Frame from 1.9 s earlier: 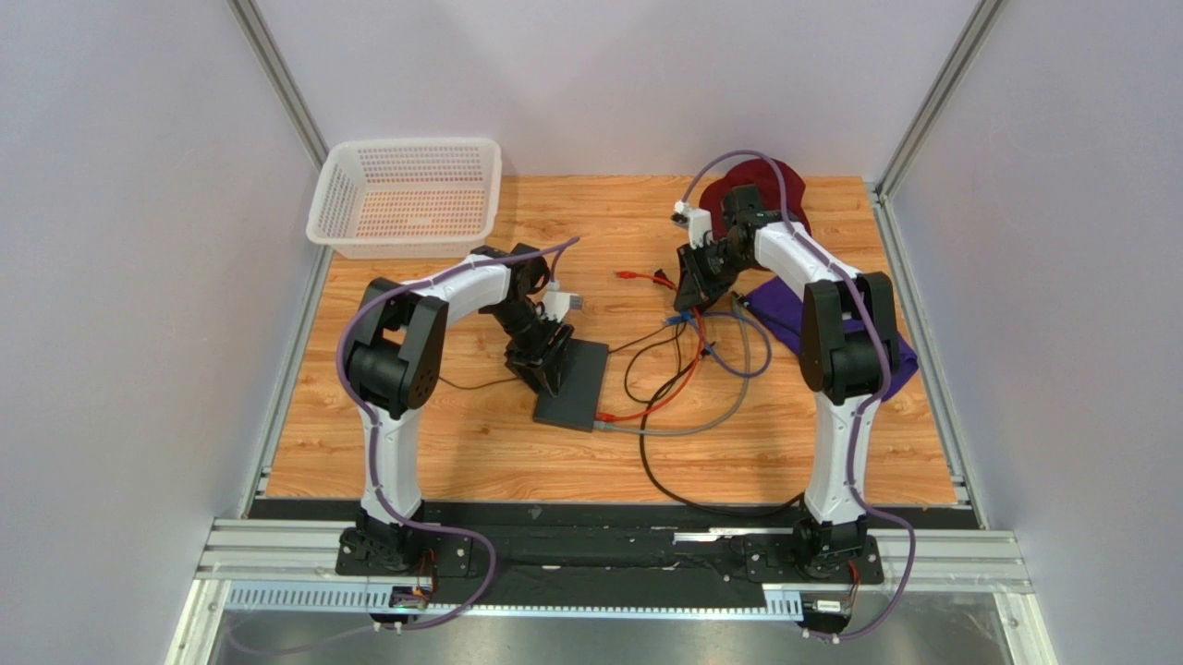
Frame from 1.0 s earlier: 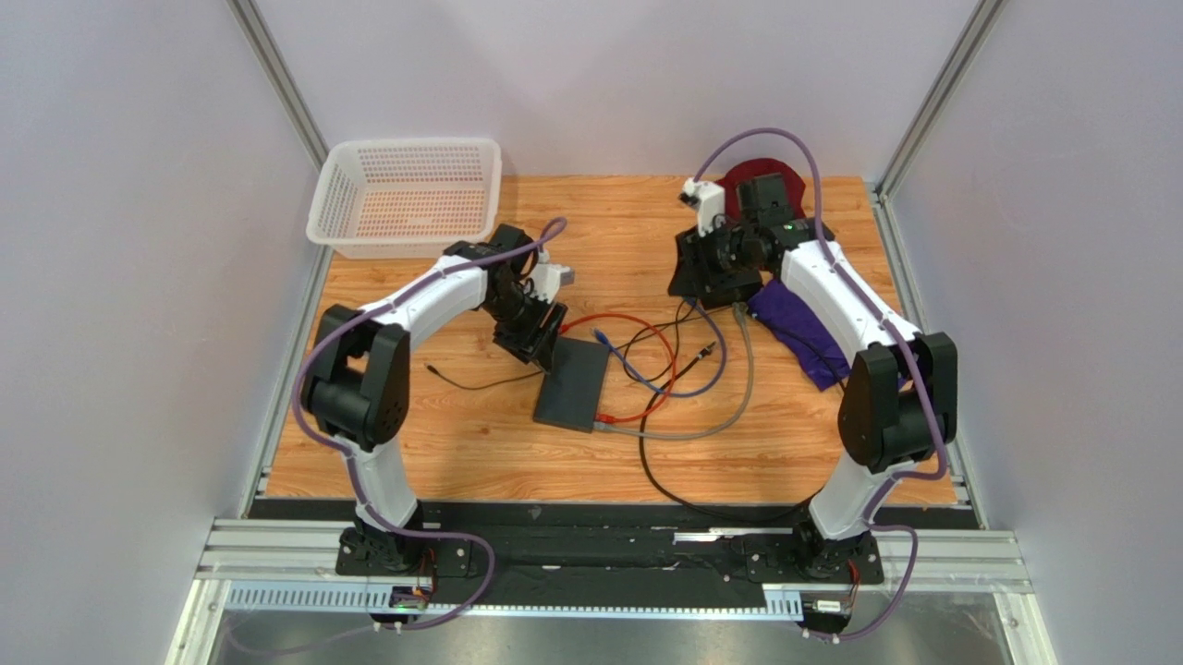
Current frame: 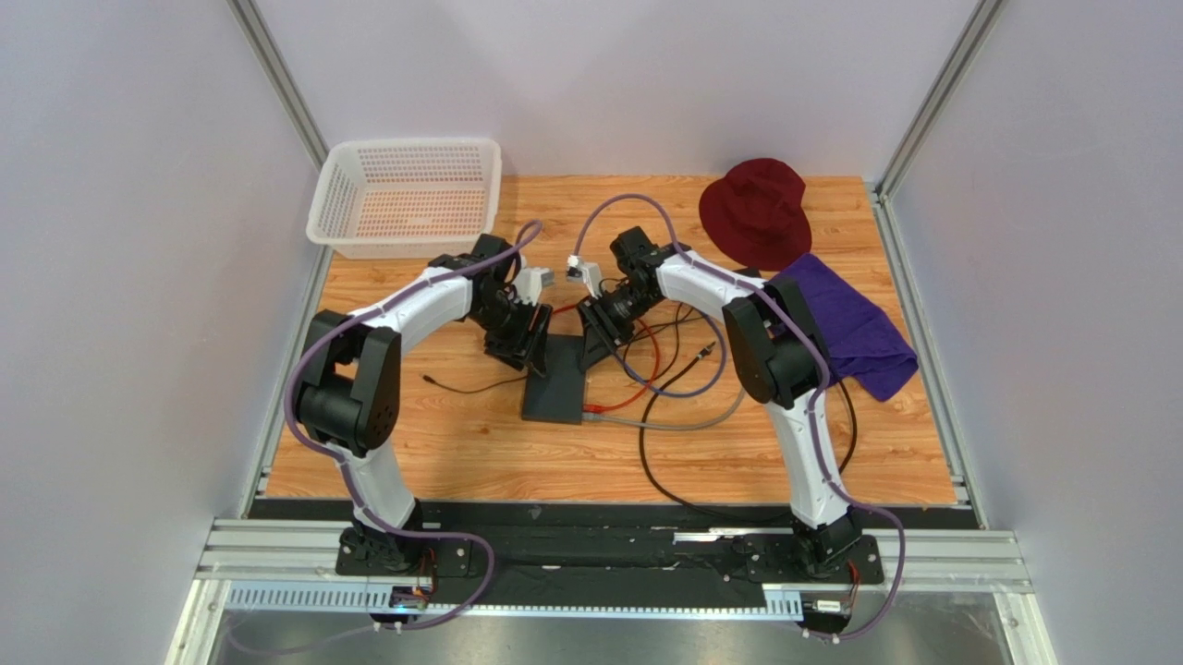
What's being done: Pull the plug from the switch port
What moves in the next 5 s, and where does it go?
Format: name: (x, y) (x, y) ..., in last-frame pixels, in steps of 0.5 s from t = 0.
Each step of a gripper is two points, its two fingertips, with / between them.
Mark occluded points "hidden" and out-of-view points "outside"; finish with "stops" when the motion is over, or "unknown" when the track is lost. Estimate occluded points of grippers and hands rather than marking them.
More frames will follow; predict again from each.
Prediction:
robot's right gripper: (583, 367)/(589, 362) (587, 385)/(594, 380) (586, 407)/(592, 405) (584, 408)/(590, 408) (583, 408)/(588, 409) (583, 409)/(588, 410) (586, 409)/(586, 409) (587, 409)/(587, 409) (588, 407)/(588, 407) (589, 411)/(589, 411) (604, 408)/(604, 408)

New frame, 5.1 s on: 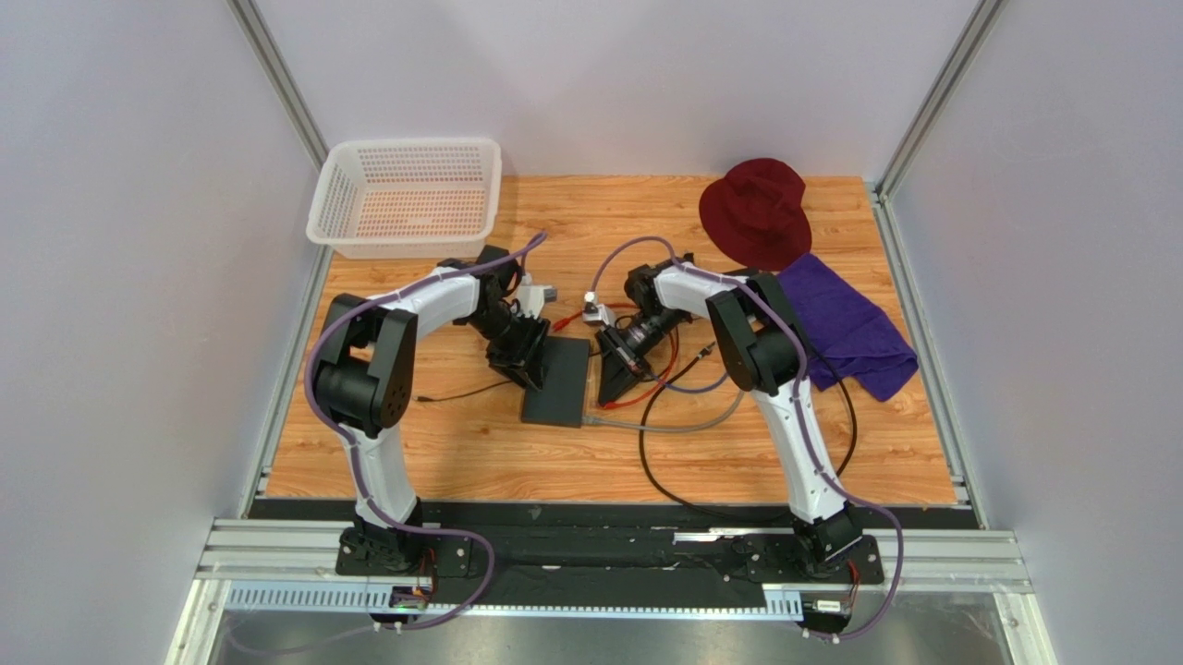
black network switch: (556, 381) (556, 381) (556, 381) (556, 381) (556, 381) (556, 379) (560, 367) (566, 353) stops
red ethernet cable: (669, 336) (686, 288) (769, 276) (786, 301) stops
robot's left gripper: (528, 385)/(541, 387) (526, 383)/(540, 387) (526, 372)/(542, 377) (526, 373)/(543, 379) (512, 354)/(532, 363) (554, 440)/(554, 440) (554, 396)/(558, 399) (525, 368)/(542, 376) stops
robot's right gripper: (604, 403)/(604, 403) (631, 337)/(631, 337) (704, 327)/(705, 327) (691, 312)/(709, 302) (665, 285)/(692, 268) (653, 301)/(684, 297) (641, 314)/(668, 306) (603, 367)/(621, 357) (596, 383)/(610, 375) (590, 391)/(601, 387) (582, 389)/(590, 387)

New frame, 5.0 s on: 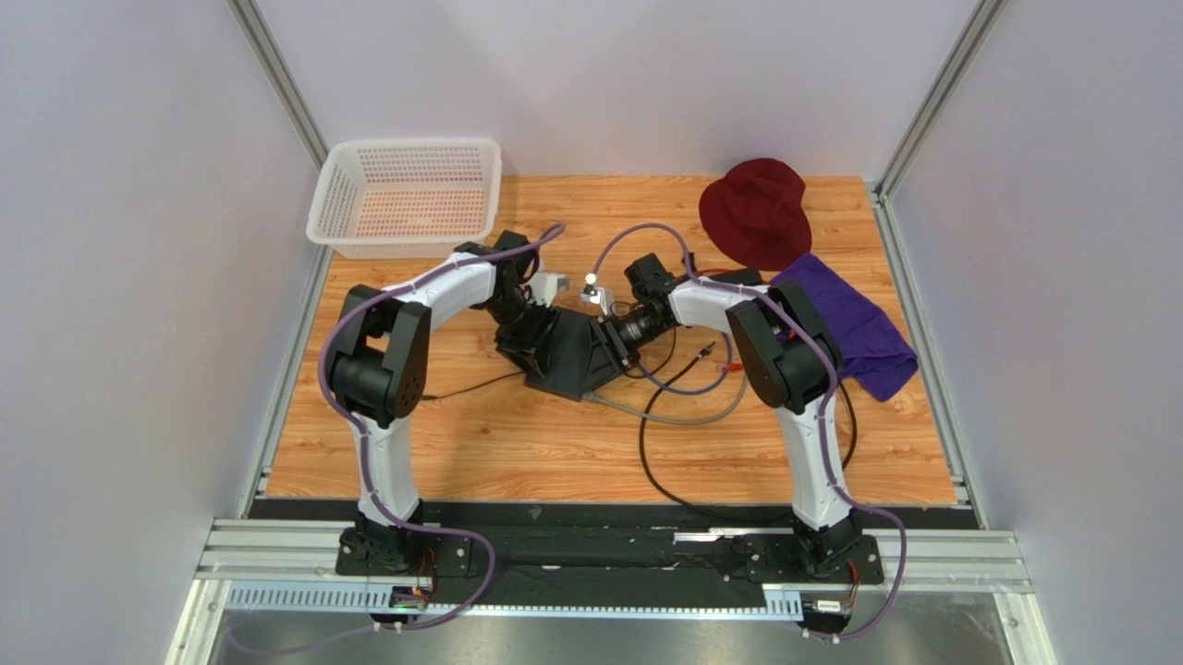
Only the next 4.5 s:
grey ethernet cable: (725, 408) (725, 408) (725, 408) (725, 408) (725, 408) (728, 409) (736, 410) (745, 410) (780, 410) (784, 412)
robot's left gripper: (532, 371)/(546, 375) (532, 371)/(546, 375) (532, 371)/(546, 375) (530, 370)/(546, 375) (540, 360)/(540, 360) (556, 372)/(556, 372) (559, 369)/(559, 369) (559, 369)/(559, 369) (553, 364)/(553, 364) (514, 256)/(549, 280)
robot's right gripper: (582, 390)/(589, 387) (582, 399)/(588, 396) (585, 397)/(588, 396) (587, 397)/(587, 397) (587, 398)/(588, 398) (588, 399)/(589, 398) (596, 402)/(597, 402) (614, 395)/(615, 395) (707, 330)/(730, 321) (750, 196)/(802, 190)

